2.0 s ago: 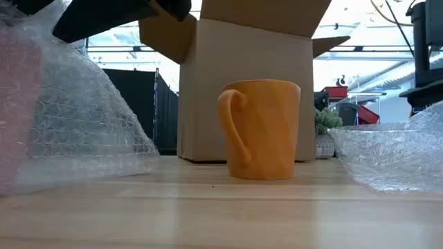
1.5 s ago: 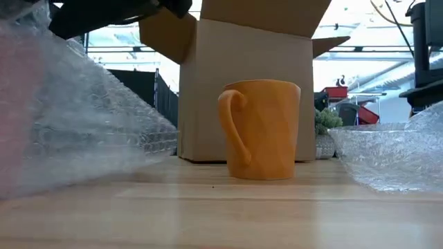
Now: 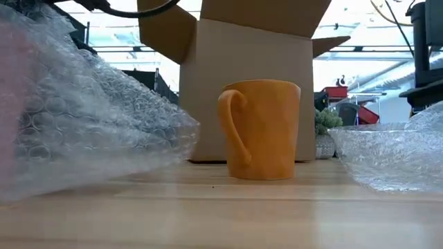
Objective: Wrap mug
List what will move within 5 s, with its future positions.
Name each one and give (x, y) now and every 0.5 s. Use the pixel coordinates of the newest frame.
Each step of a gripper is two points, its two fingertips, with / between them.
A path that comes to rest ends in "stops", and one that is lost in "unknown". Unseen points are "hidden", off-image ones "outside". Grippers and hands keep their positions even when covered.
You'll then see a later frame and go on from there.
clear bubble wrap sheet: (73, 114) (70, 114) (67, 114) (62, 111) (54, 112) (53, 114) (53, 114) (50, 115) (47, 116) (45, 116) (44, 114)

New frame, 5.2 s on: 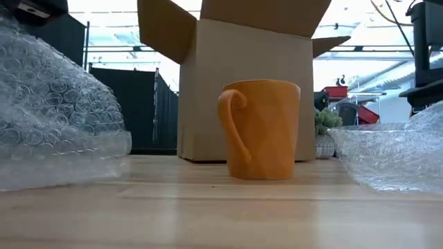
clear bubble wrap sheet: (43, 112) (43, 111) (42, 110) (42, 109) (42, 107) (40, 109) (42, 124) (42, 121) (42, 120) (38, 117) (38, 113)

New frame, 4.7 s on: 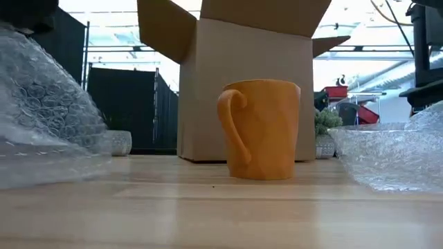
clear bubble wrap sheet: (36, 114) (39, 112) (39, 110) (38, 111) (40, 116) (40, 119) (40, 120) (43, 131) (42, 127) (43, 126) (46, 128)

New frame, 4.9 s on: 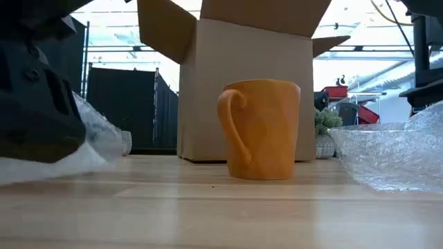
clear bubble wrap sheet: (45, 128) (50, 126) (48, 126) (43, 120) (43, 117) (49, 117) (50, 114) (49, 112) (45, 112) (41, 113) (36, 114)

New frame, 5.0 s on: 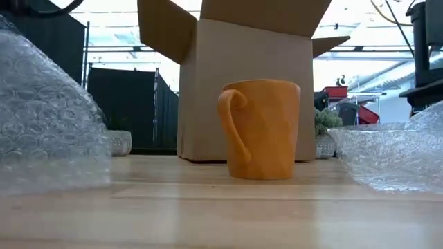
clear bubble wrap sheet: (36, 114) (54, 97) (69, 3) hidden (52, 1) (82, 7) (100, 10) hidden hidden hidden hidden
pink mug: hidden hidden (3, 7) hidden (29, 2) (50, 7) (62, 10) hidden hidden hidden hidden

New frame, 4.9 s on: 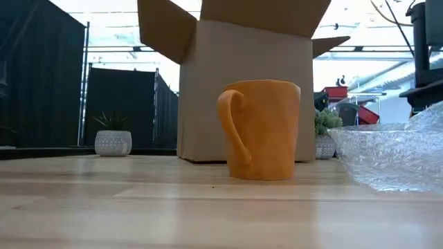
open cardboard box: (245, 82) (242, 82) (239, 82) (237, 82) (237, 82) (237, 82) (235, 81) (233, 79) (231, 83) stops
left gripper: outside outside outside (232, 46)/(227, 52) outside outside (187, 49)/(181, 50) (182, 66)/(177, 66) (162, 62)/(154, 61) (151, 61)/(144, 61) (149, 68)/(143, 73)
right gripper: outside outside outside (303, 21)/(316, 34) (302, 21)/(315, 34) (311, 6)/(322, 11) (312, 0)/(322, 2) (305, 0)/(314, 7) (303, 0)/(312, 8) (293, 23)/(305, 32) (279, 59)/(294, 67)

